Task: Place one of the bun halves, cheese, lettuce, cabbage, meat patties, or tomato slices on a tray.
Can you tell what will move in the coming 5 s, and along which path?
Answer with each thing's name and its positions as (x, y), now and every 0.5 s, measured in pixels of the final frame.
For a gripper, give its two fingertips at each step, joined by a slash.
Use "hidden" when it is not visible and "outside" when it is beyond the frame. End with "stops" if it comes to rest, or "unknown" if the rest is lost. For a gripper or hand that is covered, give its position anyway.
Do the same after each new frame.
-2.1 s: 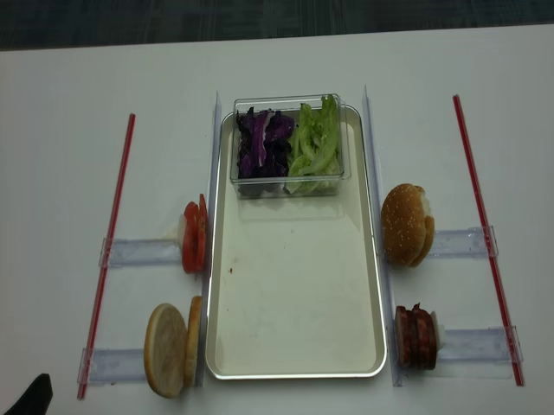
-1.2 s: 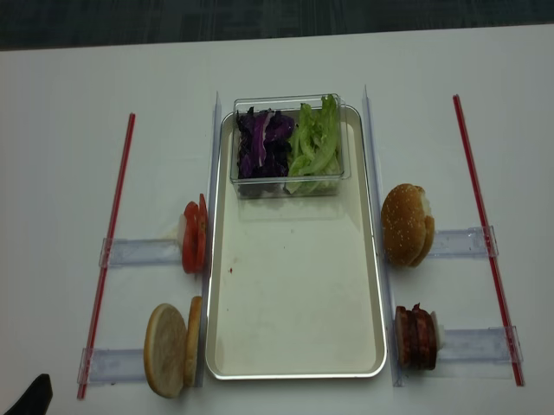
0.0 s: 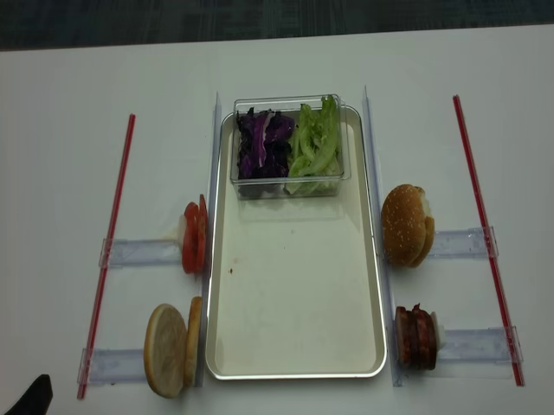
black robot gripper: (47, 376)/(43, 375) (44, 395)/(41, 394) (45, 393)/(41, 392) (45, 392)/(41, 391) (51, 388)/(48, 387) (63, 384)/(60, 382) (69, 361)/(66, 362) (89, 346)/(86, 348) (103, 334)/(99, 335) (111, 319)/(106, 319) (118, 315)/(101, 312)

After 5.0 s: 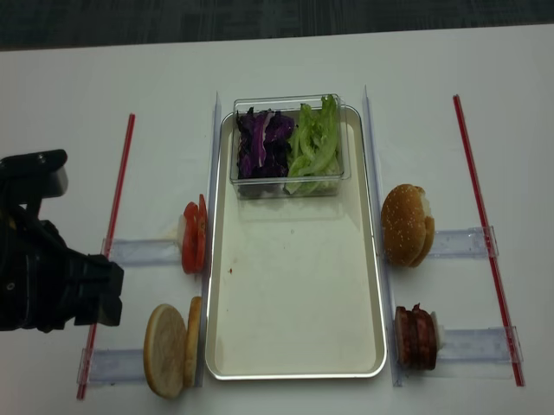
black robot gripper: (119, 315)/(100, 311) (149, 326)/(117, 323) (179, 326)/(148, 323) (209, 324)/(178, 319) (215, 326)/(184, 321) (216, 330)/(184, 325) (217, 334)/(183, 329) (206, 333)/(179, 329) (197, 333)/(184, 330) stops

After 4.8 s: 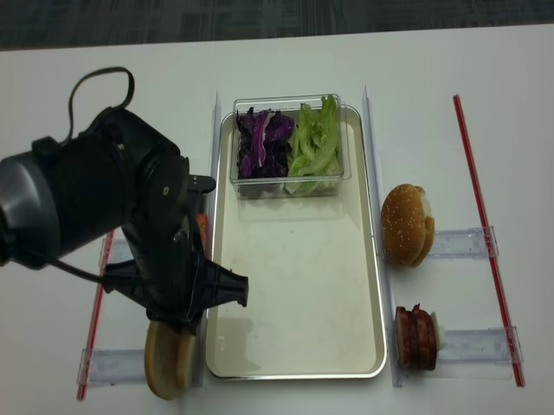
flat bottom bun half: (186, 344) (186, 343) (187, 332) (195, 300) (216, 273) (251, 253) (281, 248) (299, 246) (303, 248) (306, 249) (309, 271)
black robot gripper: (194, 334)/(181, 331) (193, 333)/(180, 330) (193, 321)/(181, 318) (201, 288)/(188, 286) (219, 259)/(207, 260) (248, 235)/(238, 241) (271, 231)/(263, 240) (285, 229)/(278, 240) (289, 232)/(282, 242) (292, 234)/(285, 245) (296, 255)/(289, 265)

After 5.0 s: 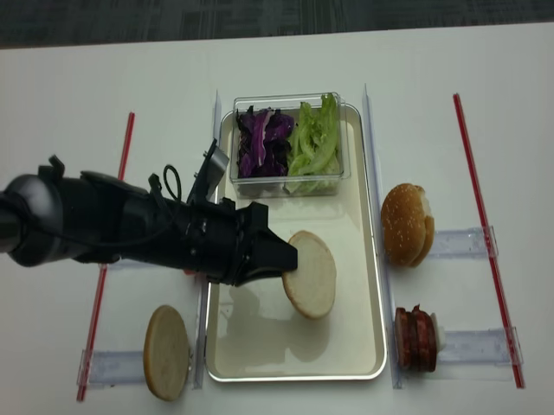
flat bottom bun half: (309, 274) (303, 273) (304, 280) (302, 280) (300, 279) (298, 282) (295, 284) (295, 288) stops
black robot gripper: (296, 258)/(289, 267) (291, 258)/(284, 267) (292, 264)/(285, 273) (290, 263)/(283, 273) (290, 262)/(281, 273) (292, 260)/(279, 275) (293, 259)/(276, 278) (287, 269)/(268, 285) (280, 279)/(258, 293) (272, 282)/(248, 292) (265, 285)/(239, 291)

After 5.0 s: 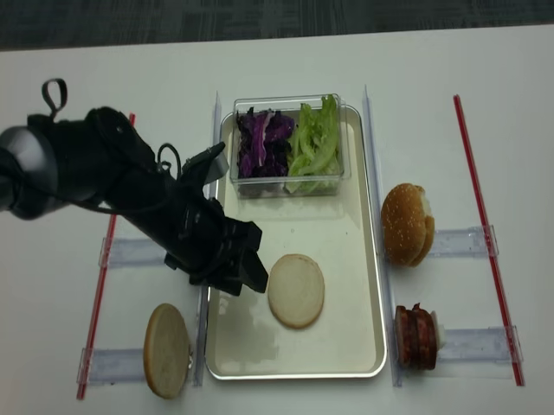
black robot gripper: (264, 285)/(238, 290) (220, 283)/(192, 282) (188, 277)/(159, 271) (168, 269)/(139, 263) (144, 261)/(114, 257) (120, 254)/(89, 253) (99, 255)/(66, 258) (79, 261)/(44, 269) (63, 280)/(27, 290) (69, 354)/(37, 348) (63, 376)/(44, 351)

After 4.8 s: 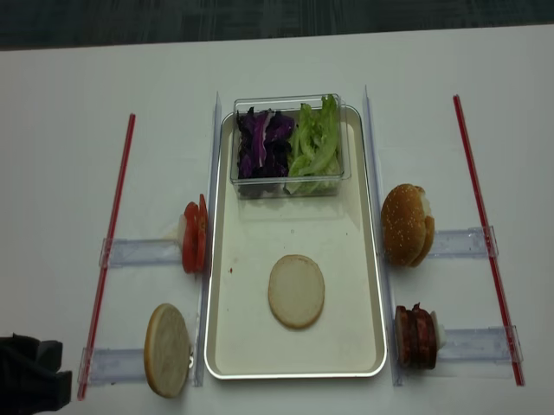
black robot gripper: (68, 380)/(56, 348) (56, 370)/(26, 355) (40, 366)/(0, 363) (32, 370)/(27, 369) (38, 372)/(35, 371) stops

